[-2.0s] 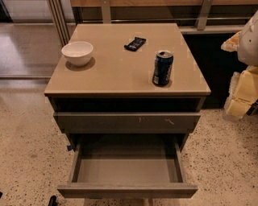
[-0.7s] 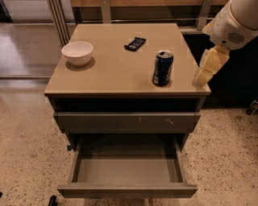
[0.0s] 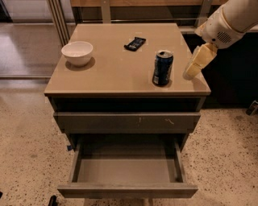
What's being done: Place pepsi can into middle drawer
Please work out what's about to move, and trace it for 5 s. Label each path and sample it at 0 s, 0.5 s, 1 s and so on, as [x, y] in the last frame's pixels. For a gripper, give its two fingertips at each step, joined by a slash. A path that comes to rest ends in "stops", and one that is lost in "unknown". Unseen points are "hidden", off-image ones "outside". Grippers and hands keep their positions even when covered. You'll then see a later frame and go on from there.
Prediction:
blue Pepsi can: [162, 68] [162, 68] [162, 68] [162, 68] [162, 68] [163, 68] [163, 67] [165, 74] [168, 80] [170, 86] [166, 99]
white robot gripper with yellow fingers: [186, 77]/[196, 32] [181, 81]/[191, 36] [175, 81]/[185, 39] [167, 81]/[178, 40] [159, 81]/[171, 42] [157, 77]/[165, 50] [157, 71]/[162, 58] [160, 78]/[165, 62] [162, 85]/[168, 67] [164, 91]/[170, 71] [161, 105]/[166, 85]

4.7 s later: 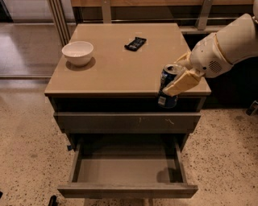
blue Pepsi can: [170, 86] [164, 105] [160, 127] [156, 145] [149, 153] [144, 161] [143, 163] [142, 165] [139, 165] stops
white robot gripper with yellow fingers: [164, 91]/[170, 72] [159, 112]/[164, 92] [154, 134]/[158, 115] [150, 152]/[154, 134] [145, 161]/[148, 143] [140, 168]/[142, 150] [139, 170]/[142, 153] [138, 172]/[141, 155] [136, 171]/[138, 155] stops

